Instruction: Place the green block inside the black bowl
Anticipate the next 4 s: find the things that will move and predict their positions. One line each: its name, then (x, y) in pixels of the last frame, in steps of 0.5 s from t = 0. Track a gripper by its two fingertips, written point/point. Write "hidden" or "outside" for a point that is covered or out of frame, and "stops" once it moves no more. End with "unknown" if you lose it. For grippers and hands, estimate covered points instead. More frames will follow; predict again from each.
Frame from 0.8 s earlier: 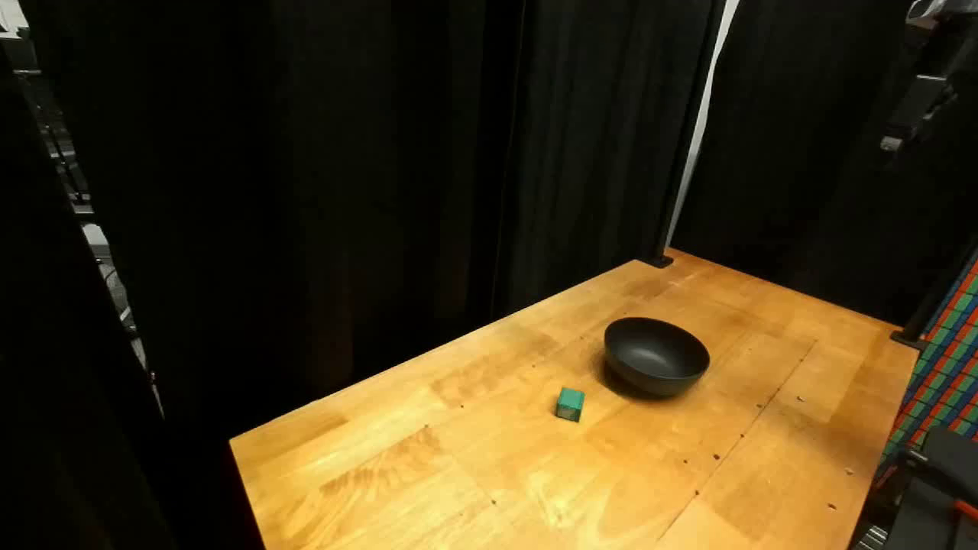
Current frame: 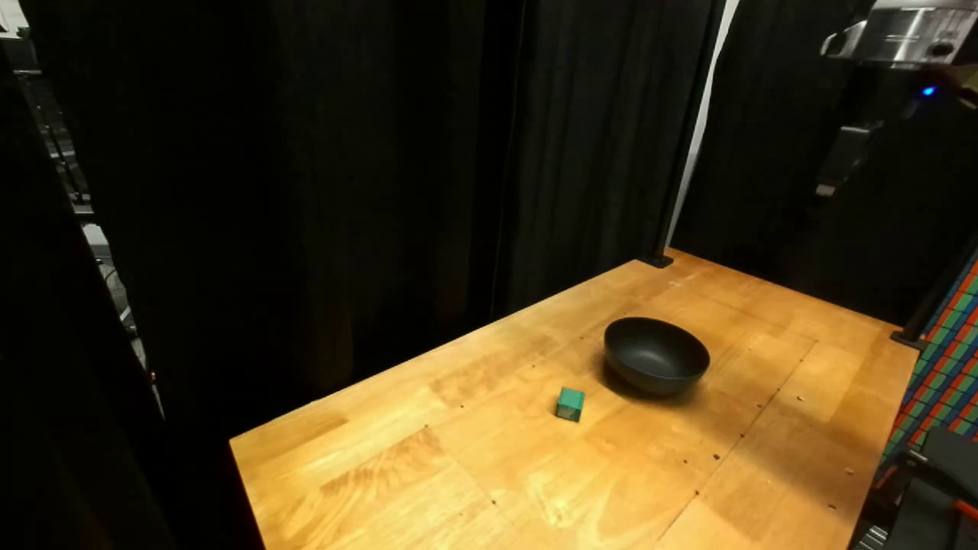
green block: (570, 405) (570, 405) (570, 405) (570, 405) (570, 405) (569, 404) (574, 383) (606, 339) (649, 301)
gripper: (828, 199)/(815, 214) (720, 259)/(705, 284) (653, 316)/(634, 343) (607, 351)/(589, 385) (596, 371)/(581, 407) (584, 389)/(570, 421) (575, 387)/(566, 405) (612, 312)/(602, 329) (675, 297)/(660, 323)

